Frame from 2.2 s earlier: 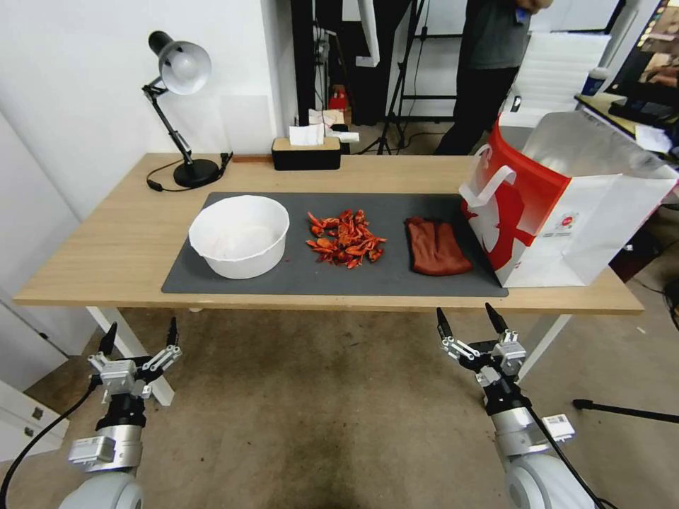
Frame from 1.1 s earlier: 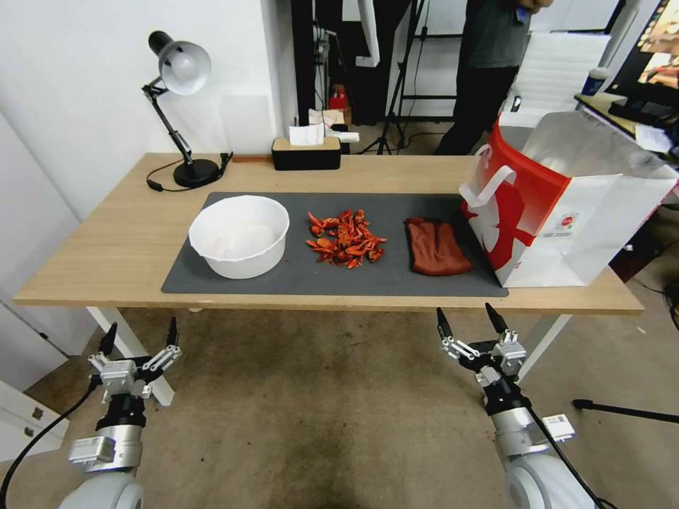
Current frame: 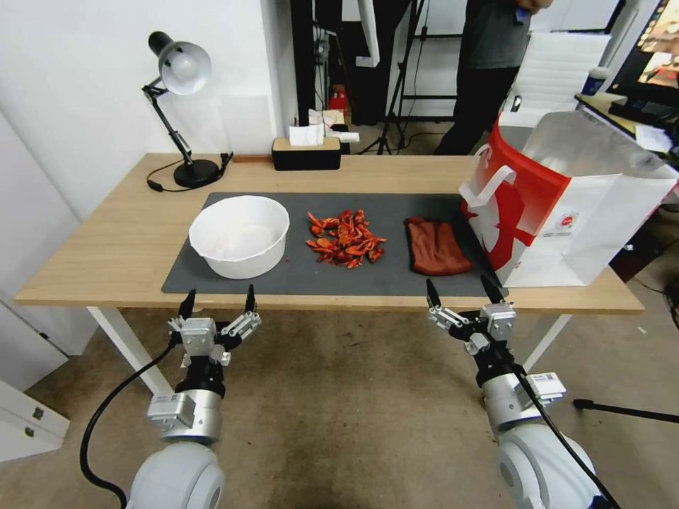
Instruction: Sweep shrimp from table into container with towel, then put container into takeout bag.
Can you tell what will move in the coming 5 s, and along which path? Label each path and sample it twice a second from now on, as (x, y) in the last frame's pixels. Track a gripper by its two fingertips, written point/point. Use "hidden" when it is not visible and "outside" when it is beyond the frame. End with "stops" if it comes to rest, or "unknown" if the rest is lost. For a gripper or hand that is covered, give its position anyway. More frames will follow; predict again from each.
robot's left gripper: (194, 291)/(249, 287) (197, 295)/(251, 292) (194, 288)/(248, 287) (177, 245)/(233, 246) (184, 245)/(239, 246) (184, 151)/(236, 166) (228, 193)/(246, 238) (214, 232)/(209, 282) (234, 233)/(227, 278) (243, 239)/(230, 281) (239, 254)/(230, 278)
robot's right gripper: (483, 277)/(430, 280) (480, 279)/(428, 283) (477, 281)/(425, 285) (476, 284)/(424, 288) (475, 285)/(423, 288) (470, 283)/(418, 288) (461, 285)/(411, 292) (458, 286)/(408, 294) (462, 290)/(412, 299) stops

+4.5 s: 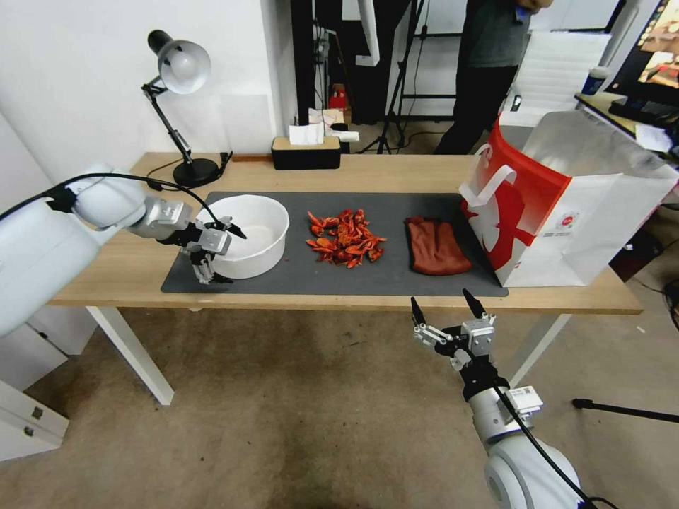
white plastic bowl: (240, 236) (239, 235) (243, 253) (256, 309) (269, 365) (278, 392) (290, 366) (307, 341) (307, 343) (307, 346) (306, 348)
robot's left gripper: (243, 238)/(230, 280) (240, 252)/(229, 278) (238, 266)/(237, 270) (235, 267)/(235, 267) (244, 403)/(244, 403) (240, 434)/(240, 434) (260, 396)/(260, 396) (276, 373)/(276, 374) (278, 378)/(278, 378) stops
robot's right gripper: (464, 291)/(414, 299) (464, 292)/(414, 299) (465, 292)/(415, 300) (464, 291)/(414, 298) (461, 289)/(411, 297) (468, 290)/(417, 297) (469, 285)/(418, 291) (464, 239)/(420, 240) (468, 225)/(423, 224) (464, 243)/(421, 241) (459, 253)/(430, 251)

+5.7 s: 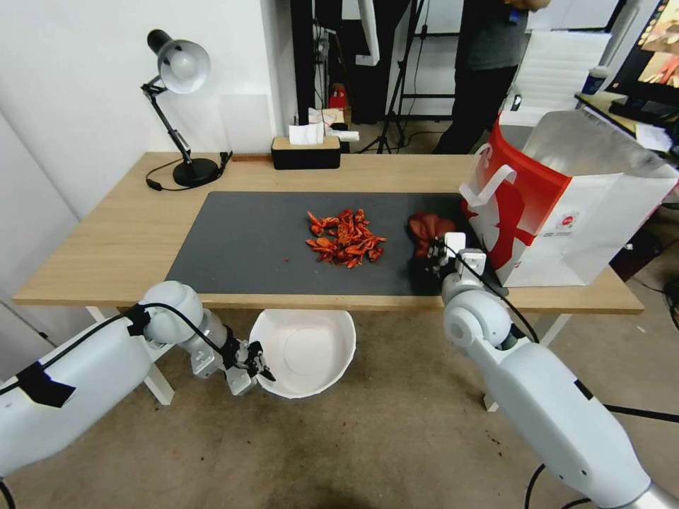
white plastic bowl: (302, 347) (311, 344) (314, 351) (322, 345) (329, 338) (328, 333) (327, 328) (325, 328) stops
reddish-brown towel: (433, 236) (413, 200) (397, 211) (389, 220) (380, 228) (372, 236) (365, 246) (355, 258) (349, 268) (346, 276) (341, 288)
pile of red shrimp: (346, 239) (346, 239) (346, 239) (345, 239) (344, 240) (339, 242) (331, 248) (324, 253) (319, 257) (316, 260) (313, 262)
robot's left gripper: (271, 378)/(271, 378) (279, 373)/(278, 373) (277, 377)/(277, 378) (287, 372)/(287, 372) (295, 367)/(295, 368) (293, 361)/(293, 361) (292, 354)/(292, 354) (290, 353)/(290, 353) (288, 353)/(288, 353) stops
robot's right gripper: (437, 236)/(435, 236) (424, 204)/(421, 205) (408, 214)/(406, 215) (394, 223)/(392, 224) (385, 236)/(383, 237) (375, 247)/(373, 248) (368, 258)/(367, 260) (360, 272)/(359, 273) (355, 286)/(353, 287) (353, 294)/(352, 296) (350, 307)/(349, 308)

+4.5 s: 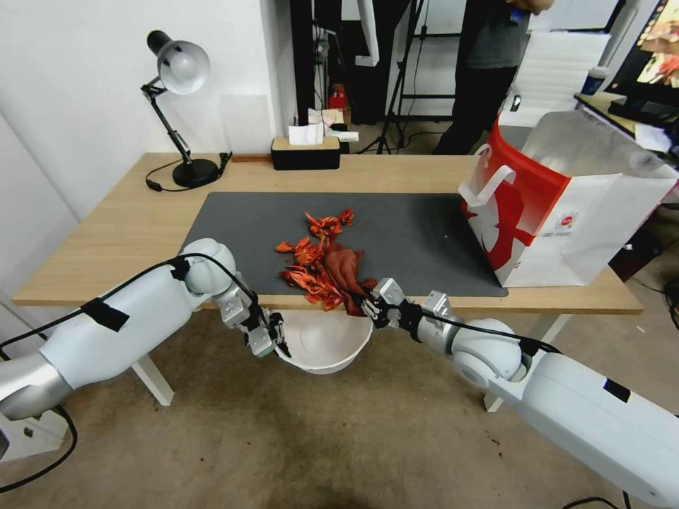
white plastic bowl: (323, 328) (320, 328) (316, 328) (315, 328) (318, 327) (317, 329) (315, 334) (307, 335) stops
reddish-brown towel: (346, 276) (341, 288) (338, 298) (330, 303) (325, 292) (330, 230) (332, 190) (366, 186) (362, 204) (349, 216) (336, 228)
pile of red shrimp: (316, 260) (313, 262) (311, 267) (309, 271) (310, 279) (311, 281) (310, 282) (309, 282) (309, 283) (306, 286) (304, 288)
robot's left gripper: (287, 354)/(287, 354) (284, 355)/(284, 355) (282, 354)/(282, 355) (281, 354)/(281, 354) (284, 353)/(284, 353) (281, 357)/(281, 357) (279, 362)/(279, 362) (271, 362)/(271, 362) stops
robot's right gripper: (353, 294)/(352, 296) (350, 307)/(349, 308) (347, 314)/(346, 316) (340, 316)/(339, 318) (339, 300)/(338, 302) (343, 235)/(341, 237) (345, 194)/(343, 195) (374, 190)/(372, 191) (374, 208)/(372, 209) (356, 221)/(354, 223) (345, 235)/(344, 236)

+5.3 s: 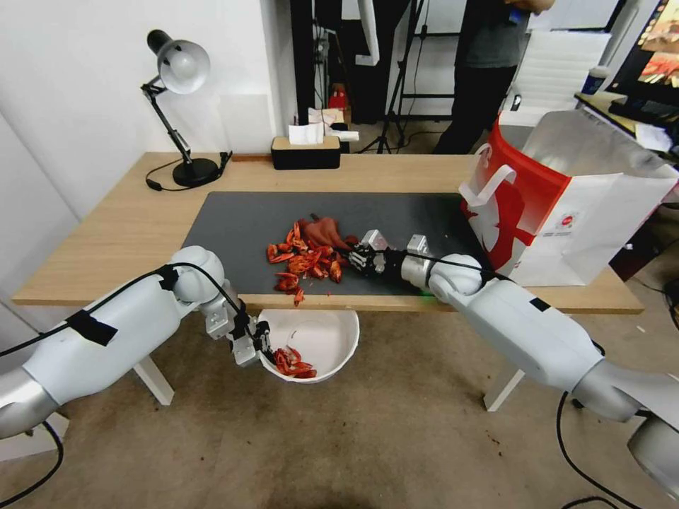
white plastic bowl: (308, 336) (312, 336) (317, 335) (317, 333) (314, 332) (312, 332) (311, 332) (305, 332) (297, 333) (291, 334) (285, 334)
reddish-brown towel: (328, 235) (333, 242) (338, 250) (338, 261) (333, 279) (328, 295) (327, 303) (328, 277) (331, 231) (328, 206) (319, 215)
pile of red shrimp: (302, 289) (302, 291) (302, 292) (301, 295) (298, 303) (296, 312) (295, 317) (293, 316) (290, 316) (286, 315) (284, 314)
robot's left gripper: (271, 361)/(271, 361) (280, 361)/(279, 361) (279, 360)/(279, 360) (281, 360)/(281, 360) (278, 358)/(277, 358) (276, 357)/(276, 357) (275, 357)/(275, 357) (271, 360)/(271, 360) (263, 362)/(263, 362) (254, 360)/(254, 360) (250, 361)/(250, 362)
robot's right gripper: (338, 246)/(337, 248) (340, 253)/(339, 255) (352, 260)/(351, 261) (348, 265)/(346, 267) (342, 288)/(341, 289) (342, 304)/(340, 306) (340, 317)/(338, 319) (349, 288)/(348, 290) (359, 207)/(357, 208) (333, 208)/(331, 209) (328, 222)/(327, 222)

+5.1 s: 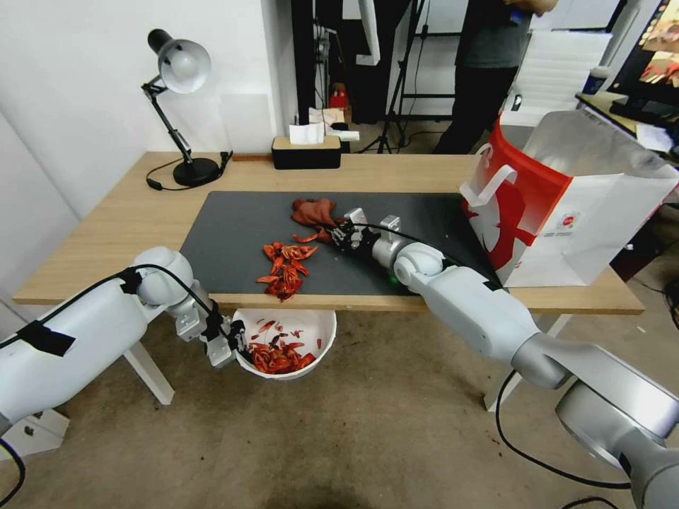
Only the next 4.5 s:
white plastic bowl: (284, 334) (283, 332) (282, 330) (281, 328) (280, 328) (279, 328) (275, 329) (269, 329) (266, 327) (265, 326)
reddish-brown towel: (317, 216) (301, 228) (286, 240) (278, 252) (274, 256) (273, 258) (271, 268) (274, 277) (277, 282) (277, 283)
pile of red shrimp: (283, 314) (283, 315) (278, 318) (274, 322) (273, 323) (273, 323) (270, 327) (268, 332) stops
robot's left gripper: (250, 361)/(250, 361) (249, 359)/(249, 359) (248, 357)/(248, 357) (246, 355)/(246, 355) (246, 355)/(246, 355) (247, 355)/(247, 355) (242, 356)/(241, 356) (236, 358)/(236, 358) (232, 351)/(232, 352) (228, 349)/(228, 349)
robot's right gripper: (325, 223)/(324, 224) (313, 235)/(312, 236) (296, 247)/(294, 249) (291, 263)/(289, 265) (289, 266)/(288, 267) (289, 267)/(288, 269) (286, 276)/(286, 278) (292, 287)/(292, 290) (297, 293)/(296, 295) (294, 298)/(293, 300)

